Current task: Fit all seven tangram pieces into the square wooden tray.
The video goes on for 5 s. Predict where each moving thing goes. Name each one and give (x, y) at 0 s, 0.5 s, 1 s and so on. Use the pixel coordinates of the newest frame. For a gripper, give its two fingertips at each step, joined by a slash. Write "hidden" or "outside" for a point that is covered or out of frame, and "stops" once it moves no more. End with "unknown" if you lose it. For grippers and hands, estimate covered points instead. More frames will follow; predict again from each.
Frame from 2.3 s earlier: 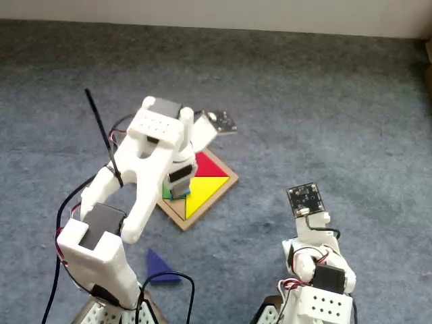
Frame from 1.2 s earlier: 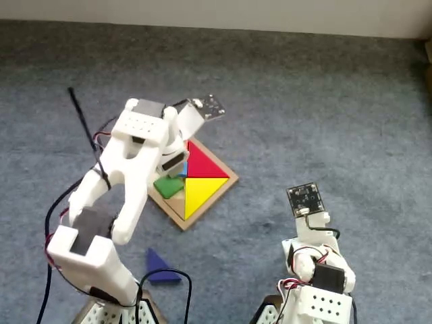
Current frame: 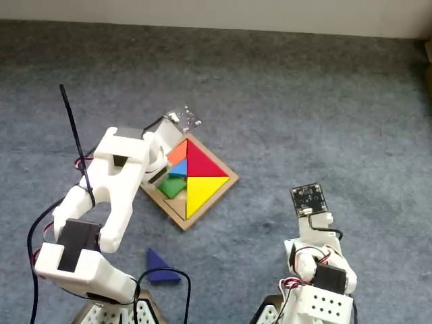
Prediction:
square wooden tray: (187, 179) (193, 180) (207, 182) (210, 182) stops
green square piece: (171, 186) (178, 189) (194, 193) (198, 194) (202, 194) stops
large red triangle piece: (202, 165) (206, 166) (219, 166) (222, 165) stops
large yellow triangle piece: (201, 191) (208, 192) (225, 192) (228, 192) stops
orange parallelogram piece: (177, 156) (181, 158) (193, 162) hidden hidden hidden hidden hidden hidden hidden (196, 163)
small blue triangle piece: (180, 169) (186, 172) (199, 175) (202, 175) stops
small tan triangle piece: (179, 206) (186, 208) (207, 211) (210, 211) (212, 211) (212, 211) (212, 211) (212, 211) hidden hidden hidden
left gripper: (155, 176)/(159, 181) (161, 179)/(166, 183) (178, 184)/(182, 188) (179, 185)/(184, 189) (183, 188)/(187, 193) (186, 190)/(190, 195) (185, 186)/(190, 191) (165, 190)/(169, 194) (111, 213)/(115, 214) (56, 237)/(61, 235) (18, 254)/(22, 250)
right gripper: (300, 243)/(306, 241) (300, 243)/(306, 241) (300, 243)/(306, 241) (300, 243)/(306, 241) (300, 243)/(306, 241) (300, 243)/(306, 241) (300, 243)/(306, 241) (289, 244)/(294, 241) (254, 246)/(261, 240) (220, 249)/(227, 240) (191, 254)/(200, 242)

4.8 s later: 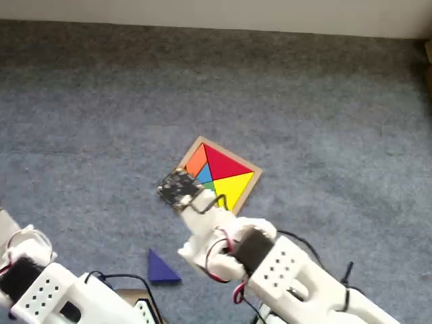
purple triangle piece: (160, 269) hidden hidden hidden hidden hidden (173, 202) (179, 197) (185, 192) stops
left gripper: (20, 252)/(24, 248) (14, 258)/(18, 254) (8, 264)/(12, 260) (3, 269)/(7, 265) stops
right gripper: (196, 250)/(205, 240) (180, 262)/(191, 248) (164, 273)/(177, 256) (151, 280)/(165, 263) (158, 267)/(170, 250) (155, 250)/(167, 234) (168, 209)/(182, 195) (175, 205)/(188, 192) (181, 201)/(194, 188) (182, 199)/(195, 187) (181, 196)/(196, 184)

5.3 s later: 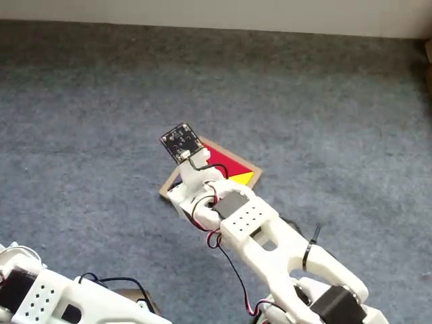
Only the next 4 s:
left gripper: (5, 269)/(9, 265) (17, 254)/(22, 251) (56, 208)/(61, 205) (86, 191)/(93, 191) (85, 185)/(91, 185) (119, 189)/(125, 191) (123, 191)/(128, 192) (124, 220)/(130, 222) (124, 230)/(130, 232)
right gripper: (180, 195)/(196, 183) (193, 190)/(207, 181) (203, 181)/(213, 178) (209, 183)/(215, 181) (228, 180)/(232, 178) (246, 185)/(251, 183) (253, 230)/(259, 228) (254, 234)/(259, 232) (254, 234)/(259, 232)

